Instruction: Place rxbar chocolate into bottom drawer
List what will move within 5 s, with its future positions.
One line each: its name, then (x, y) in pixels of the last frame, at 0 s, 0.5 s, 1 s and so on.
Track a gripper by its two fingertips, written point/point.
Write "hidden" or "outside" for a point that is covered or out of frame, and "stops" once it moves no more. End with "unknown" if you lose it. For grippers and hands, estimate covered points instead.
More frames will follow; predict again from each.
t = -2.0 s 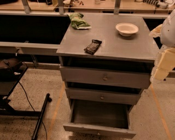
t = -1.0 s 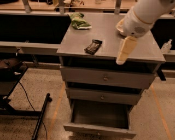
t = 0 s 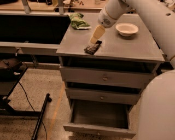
robot gripper with cream fingers: (90, 46)/(99, 20) (89, 46)/(99, 21) (89, 48)/(99, 24) (89, 50)/(99, 27) (89, 50)/(100, 28) (89, 50)/(100, 28) (89, 51)/(100, 28) (89, 51)/(100, 30) (89, 52)/(99, 31) (89, 54)/(100, 33) (89, 54)/(99, 35)

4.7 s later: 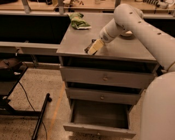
black rxbar chocolate bar: (93, 47) (93, 47) (93, 47) (93, 47) (92, 47) (92, 47) (92, 48) (93, 49) (94, 54) (101, 63) (102, 69)
robot gripper with cream fingers: (89, 54)/(100, 34) (89, 54)/(98, 36) (89, 53)/(97, 39) (89, 53)/(95, 40) (89, 52)/(94, 42) (89, 52)/(93, 43) (90, 54)/(94, 43) (91, 55)/(95, 43) (92, 60)/(96, 47) (98, 70)/(102, 55) (99, 75)/(104, 60)

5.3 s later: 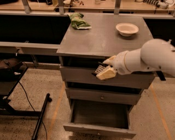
black rxbar chocolate bar: (100, 71) (98, 84) (95, 92) (92, 97) (89, 102) (88, 105) (87, 108) (87, 109) (89, 110) (92, 111) (92, 112)
robot gripper with cream fingers: (98, 77)/(103, 63) (94, 90)/(100, 77) (91, 98)/(97, 85) (88, 103)/(94, 91) (85, 108)/(91, 97) (84, 110)/(90, 100) (83, 113)/(89, 103) (84, 113)/(89, 103) (86, 114)/(91, 105) (88, 115)/(93, 106) (89, 116)/(94, 107)

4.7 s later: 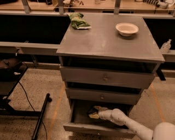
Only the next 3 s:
black rxbar chocolate bar: (92, 112) (92, 112) (93, 113) (94, 114) (95, 116) stops
robot gripper with cream fingers: (89, 116)/(94, 107) (89, 116)/(94, 107) (89, 116)/(95, 106) (89, 118)/(98, 104) (89, 119)/(100, 103) (92, 122)/(106, 105) (100, 124)/(115, 109)

